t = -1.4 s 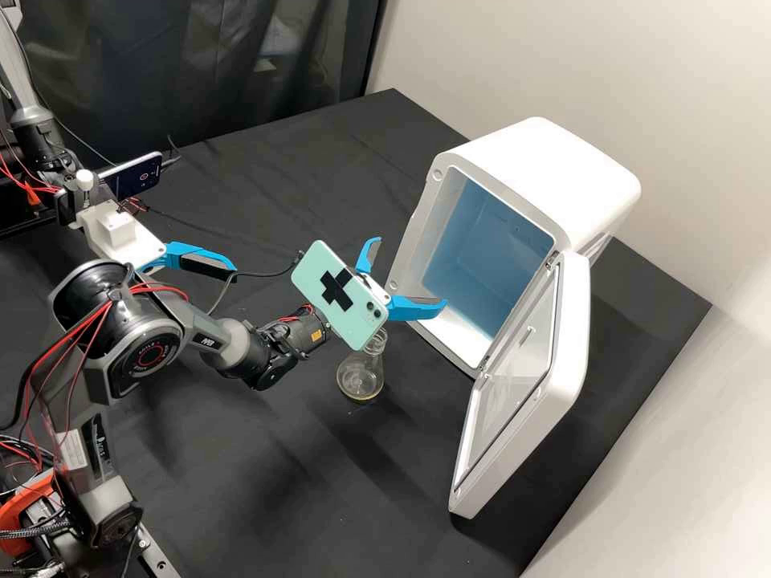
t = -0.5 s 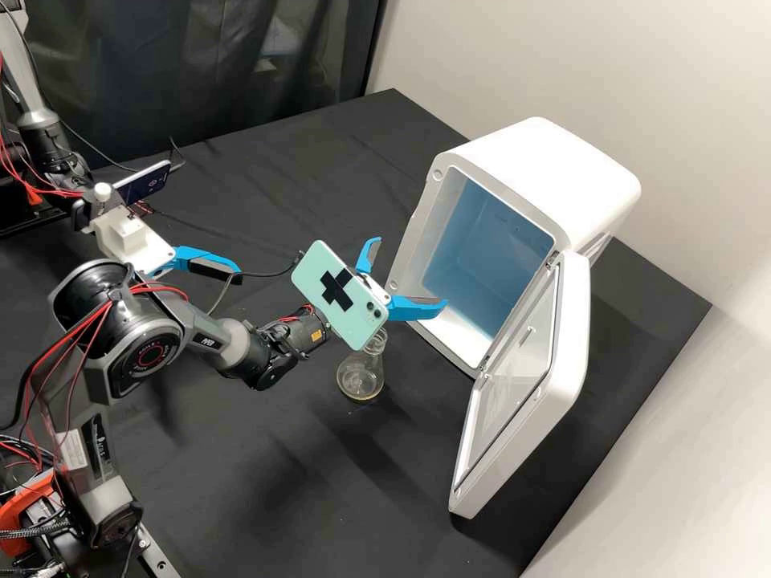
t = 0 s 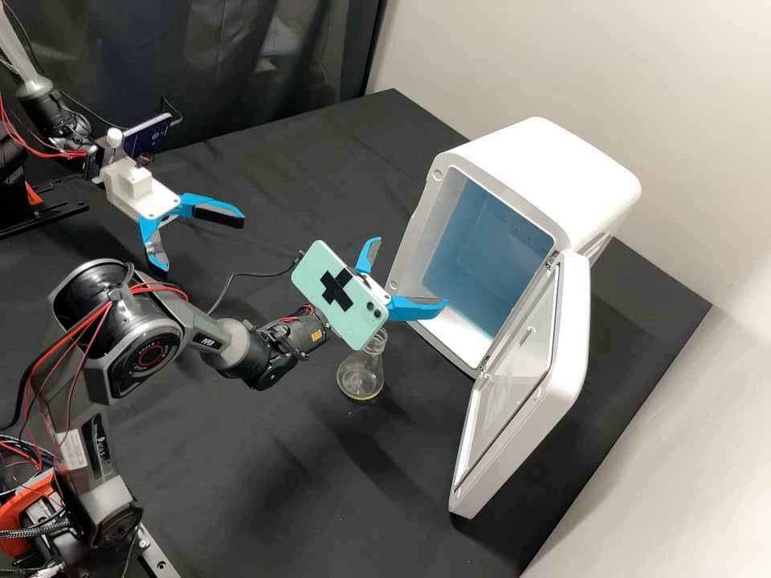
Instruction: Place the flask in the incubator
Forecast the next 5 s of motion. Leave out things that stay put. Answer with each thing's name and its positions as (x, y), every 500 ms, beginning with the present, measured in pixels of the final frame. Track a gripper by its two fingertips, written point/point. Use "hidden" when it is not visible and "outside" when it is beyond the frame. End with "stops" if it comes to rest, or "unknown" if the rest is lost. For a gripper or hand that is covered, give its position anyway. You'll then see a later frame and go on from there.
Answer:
robot's left gripper: (161, 263)/(237, 214) (168, 246)/(240, 200) (167, 250)/(238, 204) (176, 291)/(243, 241) (195, 285)/(254, 233) (200, 281)/(257, 229) (202, 279)/(257, 226) (204, 273)/(258, 220) stops
robot's right gripper: (404, 295) (404, 295) (404, 295) (404, 295) (404, 295) (399, 306) (372, 339) (364, 363) (388, 373) (396, 377) (396, 377)

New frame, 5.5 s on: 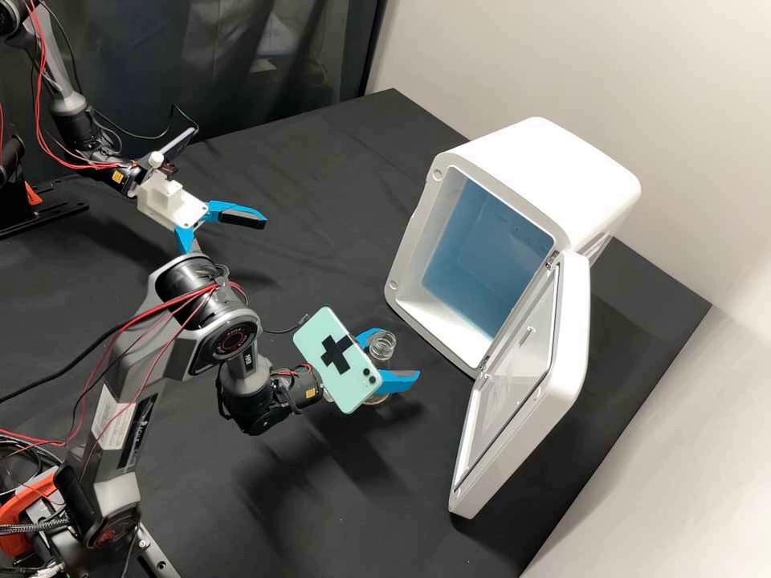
clear glass conical flask: (372, 371) (376, 373) (380, 371) (397, 342) (421, 316) (440, 305) (437, 293) (444, 297) (462, 306) (471, 315) (473, 318)
robot's right gripper: (393, 377) (393, 379) (394, 379) (413, 338) (437, 320) (455, 310) (456, 296) (462, 302) (481, 313) (486, 322) (484, 330)

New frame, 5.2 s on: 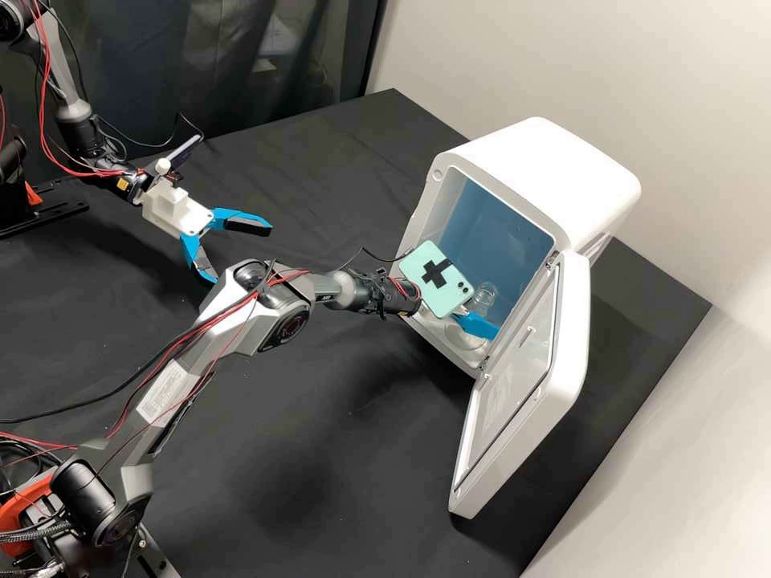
robot's right gripper: (482, 332) (471, 331) (475, 306) (479, 309) (479, 311) (485, 311) (486, 310) (486, 310) (481, 320) (484, 328) (476, 334)

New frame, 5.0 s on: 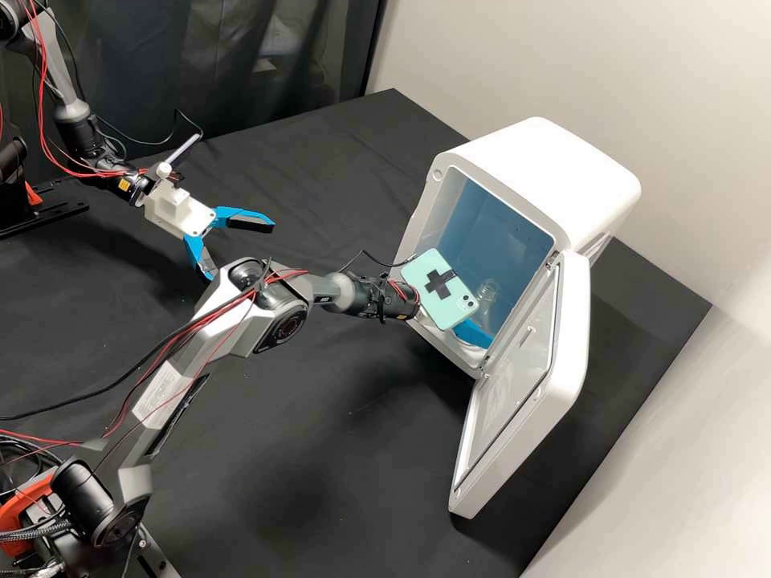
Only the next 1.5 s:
robot's right gripper: (477, 333) (468, 335) (458, 341) (455, 318)

